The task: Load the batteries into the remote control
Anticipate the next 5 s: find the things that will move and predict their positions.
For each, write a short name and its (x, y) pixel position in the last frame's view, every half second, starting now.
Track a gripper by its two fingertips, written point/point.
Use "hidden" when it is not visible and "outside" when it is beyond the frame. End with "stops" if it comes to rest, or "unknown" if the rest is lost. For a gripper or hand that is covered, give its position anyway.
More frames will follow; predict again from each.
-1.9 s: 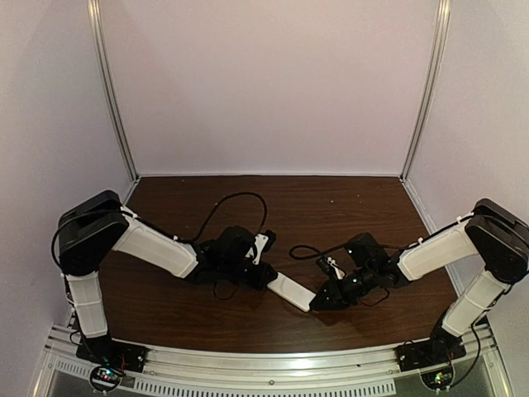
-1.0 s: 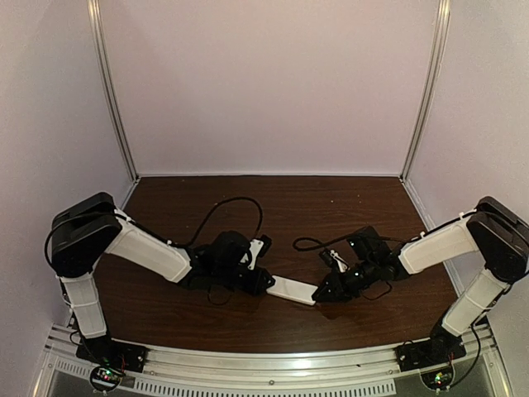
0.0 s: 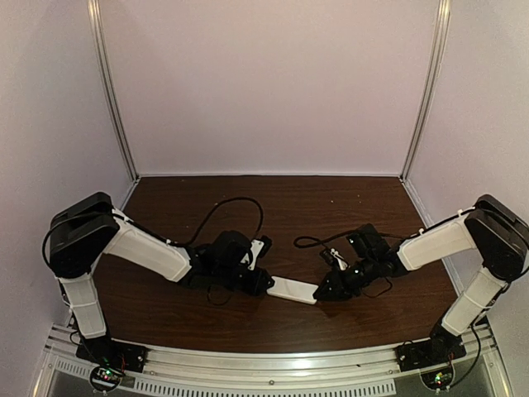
white remote control: (293, 290) (294, 288) (294, 288) (294, 288) (295, 286) (298, 260) (300, 223) (299, 217) stops
robot's left gripper: (270, 284)/(275, 285) (262, 278)/(280, 290) (280, 260)/(291, 287) (295, 275)/(298, 298) (299, 281)/(300, 297) (300, 267)/(301, 283) (308, 206)/(305, 228) (306, 207)/(299, 230) (306, 204)/(298, 227) (306, 202)/(299, 224) (303, 196)/(296, 229)
robot's right gripper: (313, 296)/(318, 298) (316, 279)/(324, 281) (335, 233)/(348, 235) (373, 196)/(390, 199) (371, 202)/(388, 204) (368, 203)/(383, 199) (365, 186)/(364, 174) (338, 205)/(331, 177) (313, 210)/(312, 178) (302, 212)/(304, 186) (301, 210)/(305, 190)

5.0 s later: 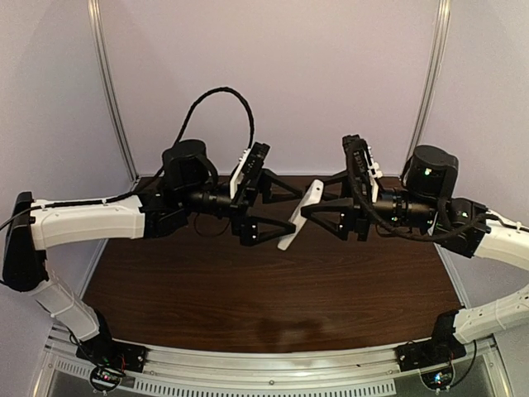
white remote control: (300, 215) (303, 234) (299, 253) (297, 262) (294, 271) (295, 281) (301, 290) stops
robot's left gripper: (300, 194)/(294, 228) (245, 183)/(253, 204) (230, 182)/(246, 197) (228, 182)/(245, 197) (228, 183)/(246, 197) (226, 186)/(246, 200) (202, 182)/(228, 190) (201, 183)/(227, 189) (197, 185)/(223, 190) (191, 181)/(217, 182) (194, 184)/(221, 185)
robot's right gripper: (302, 210)/(306, 190) (293, 225)/(305, 211) (288, 245)/(302, 233) (288, 263)/(300, 251) (280, 267)/(293, 256) (274, 273)/(286, 262) (281, 288)/(292, 277) (281, 289)/(292, 278) (276, 293)/(292, 277) (274, 267)/(296, 250) (327, 200)/(351, 197)

